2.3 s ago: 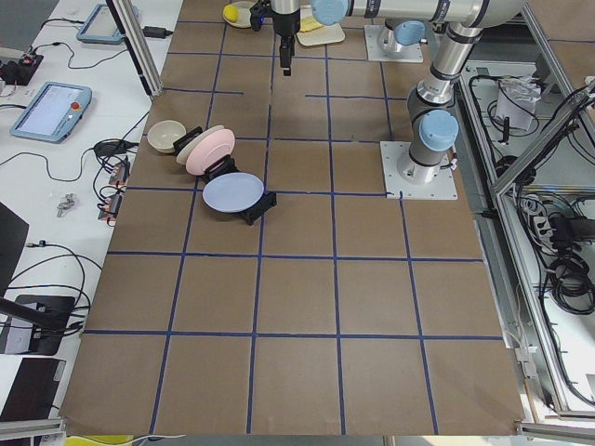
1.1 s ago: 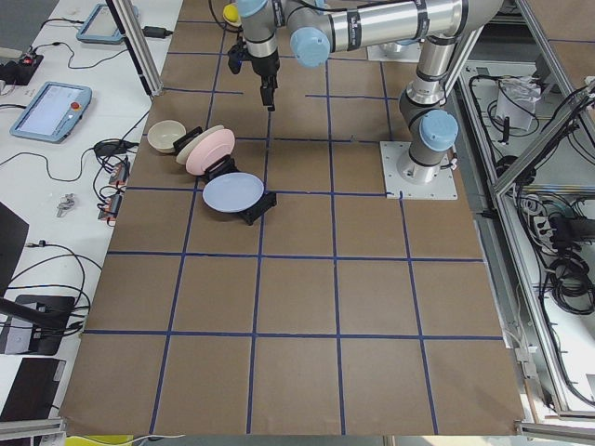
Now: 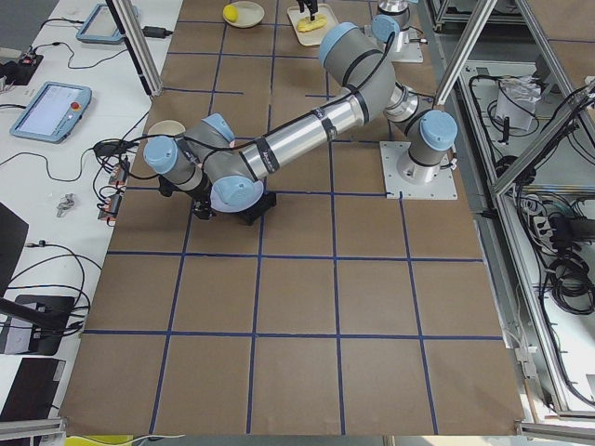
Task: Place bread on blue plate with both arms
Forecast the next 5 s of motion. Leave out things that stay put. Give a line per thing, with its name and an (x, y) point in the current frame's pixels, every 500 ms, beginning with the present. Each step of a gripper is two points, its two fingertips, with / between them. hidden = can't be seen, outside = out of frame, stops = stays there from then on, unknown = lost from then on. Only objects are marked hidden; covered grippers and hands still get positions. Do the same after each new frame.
blue plate: (233, 192) (233, 192) (239, 178) (250, 152) (261, 127) (269, 101) (272, 88) (272, 84) (272, 83) (272, 87) (272, 89)
left gripper: (208, 218)/(207, 211) (213, 215)/(213, 210) (221, 199)/(220, 195) (229, 173)/(228, 169) (237, 147)/(237, 143) (250, 120)/(249, 116) (256, 104)/(255, 100) (256, 96)/(255, 93) (256, 94)/(255, 90) (258, 104)/(258, 99) (269, 100)/(269, 94)
right gripper: (312, 21)/(310, 12) (314, 25)/(310, 18) outside outside outside outside outside outside outside (276, 31)/(273, 25) (275, 47)/(271, 41)

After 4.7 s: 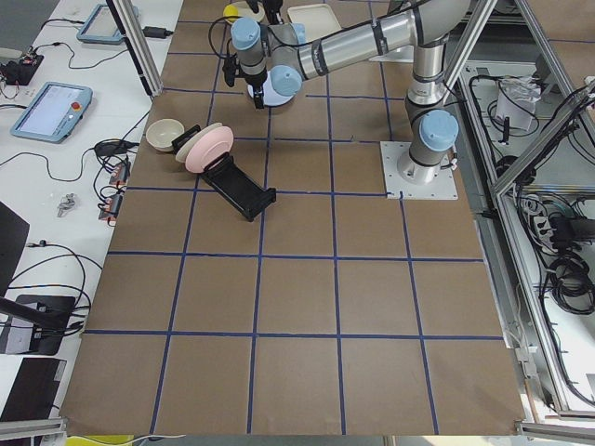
left gripper: (259, 109)/(259, 102) (277, 94)/(276, 88) (288, 82)/(287, 76) (284, 79)/(283, 73) stops
right gripper: (276, 31)/(273, 25) (274, 59)/(270, 52) (273, 74)/(268, 66) (275, 54)/(271, 46) (277, 33)/(273, 26) (279, 36)/(275, 29) (281, 39)/(277, 31) (281, 40)/(278, 33) (282, 44)/(279, 37) (283, 50)/(280, 43) (281, 58)/(278, 51)

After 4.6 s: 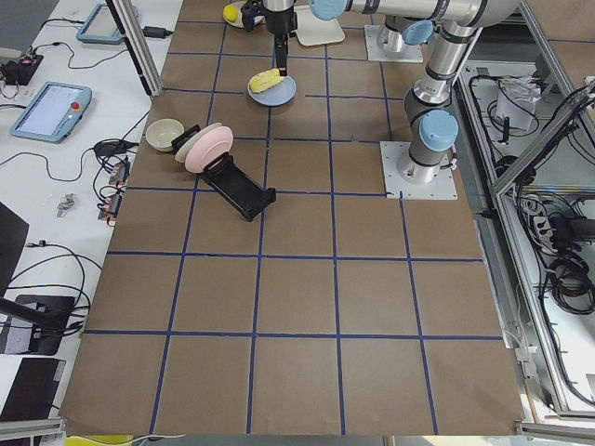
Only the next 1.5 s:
right gripper: (284, 51)/(280, 44) (281, 60)/(277, 52) (278, 68)/(275, 61) (275, 75)/(272, 68)

